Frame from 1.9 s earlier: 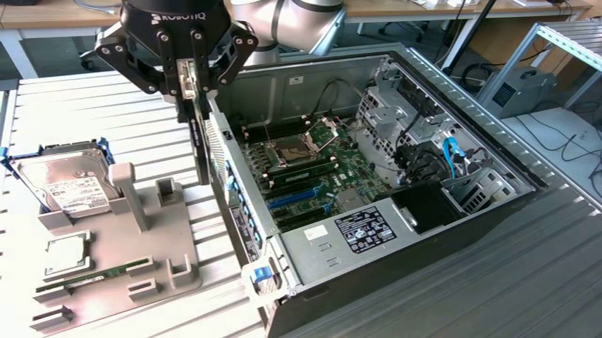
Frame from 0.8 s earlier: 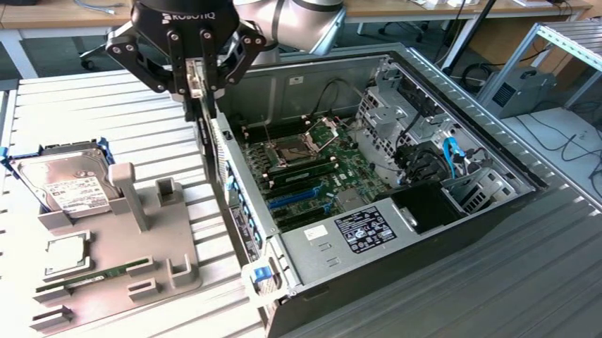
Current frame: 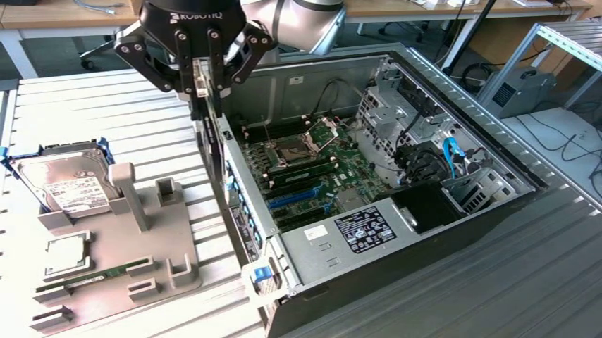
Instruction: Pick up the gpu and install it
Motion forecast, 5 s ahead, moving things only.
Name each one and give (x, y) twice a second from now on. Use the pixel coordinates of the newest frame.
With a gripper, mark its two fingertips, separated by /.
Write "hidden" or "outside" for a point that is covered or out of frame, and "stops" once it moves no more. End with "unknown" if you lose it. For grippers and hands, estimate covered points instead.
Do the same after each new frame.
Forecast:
graphics card: (209, 125) (213, 124) (216, 123) (220, 123) (223, 122) (226, 122) (229, 121) (233, 121) (235, 121) (238, 120) (242, 120)
gripper: (215, 114)/(200, 116) (218, 113)/(203, 115) (221, 113)/(206, 115) (225, 112)/(210, 114) (228, 111)/(213, 113) (231, 111)/(216, 113) (233, 110)/(219, 112) (236, 110)/(222, 112) (239, 109)/(225, 111) (241, 109)/(227, 111) (244, 109)/(230, 111)

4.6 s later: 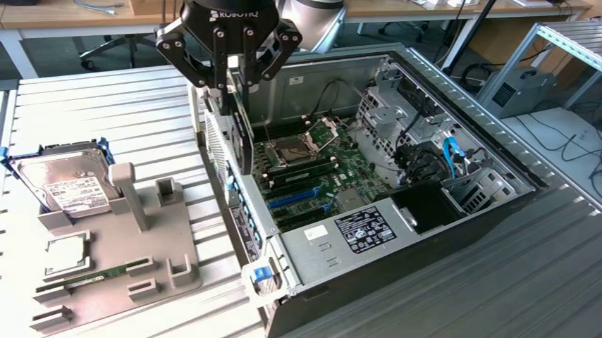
graphics card: (239, 120) (242, 120) (246, 120) (249, 119) (252, 119) (254, 119) (255, 119) (257, 120) (258, 120) (262, 121) (266, 123)
gripper: (242, 109)/(228, 111) (244, 108)/(230, 111) (248, 108)/(234, 110) (251, 108)/(237, 110) (253, 107)/(240, 109) (256, 107)/(242, 109) (257, 108)/(243, 110) (258, 108)/(245, 110) (260, 109)/(246, 110) (263, 109)/(250, 111) (267, 110)/(254, 112)

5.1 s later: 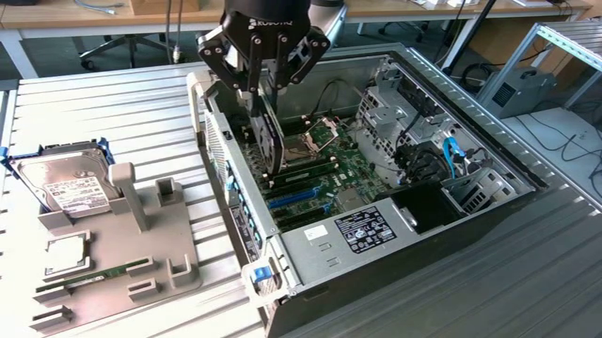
graphics card: (267, 123) (272, 124) (276, 125) (279, 125) (284, 126) (291, 127) (298, 127) (305, 128) (312, 129) (315, 129) (318, 129)
gripper: (269, 110)/(255, 112) (273, 111)/(260, 113) (278, 111)/(265, 113) (281, 112)/(268, 114) (284, 112)/(271, 114) (286, 113)/(274, 115) (297, 116)/(285, 118) (310, 116)/(299, 118) (314, 116)/(303, 118) (318, 117)/(307, 119) (320, 118)/(310, 120)

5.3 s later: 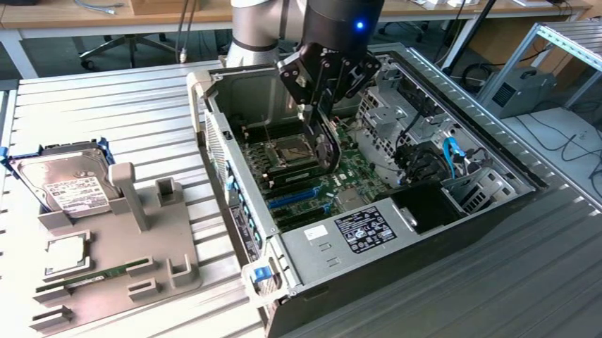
graphics card: (320, 129) (323, 127) (326, 126) (329, 125) (330, 126) (331, 127) (332, 127) (333, 128) (336, 128) stops
gripper: (322, 119)/(311, 121) (325, 119)/(314, 121) (329, 118)/(319, 120) (333, 117)/(323, 119) (336, 118)/(326, 120) (336, 120)/(326, 122) (337, 122)/(327, 123) (339, 123)/(329, 124) (341, 122)/(331, 124) (343, 121)/(334, 123) (345, 119)/(335, 121)

